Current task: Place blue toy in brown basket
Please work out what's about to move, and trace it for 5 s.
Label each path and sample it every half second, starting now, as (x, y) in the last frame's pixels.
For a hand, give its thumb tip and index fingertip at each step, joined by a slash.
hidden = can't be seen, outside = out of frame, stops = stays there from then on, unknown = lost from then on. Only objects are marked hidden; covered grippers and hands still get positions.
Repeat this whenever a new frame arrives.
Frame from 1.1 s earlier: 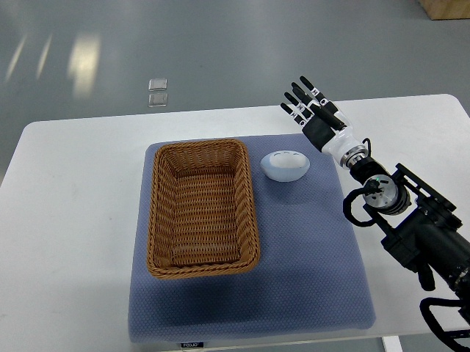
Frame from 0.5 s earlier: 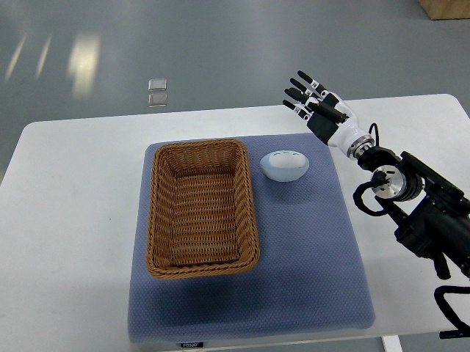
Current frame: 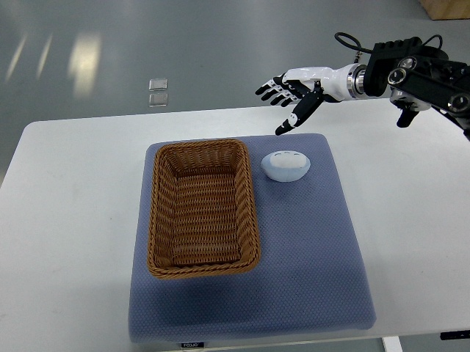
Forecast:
pale blue plush toy: (285, 166) (285, 166) (285, 166) (285, 166) (281, 139) (234, 130) (178, 167) (198, 183) (200, 190) stops
black and white robot hand: (277, 133)/(257, 92) (290, 160)/(261, 126) (292, 170)/(265, 139) (291, 175)/(270, 147) (285, 148)/(271, 122) (235, 138)/(226, 109) (179, 175)/(170, 145) (193, 180)/(181, 149) (181, 162)/(164, 120) (219, 87)/(218, 48) (295, 56)/(296, 29)

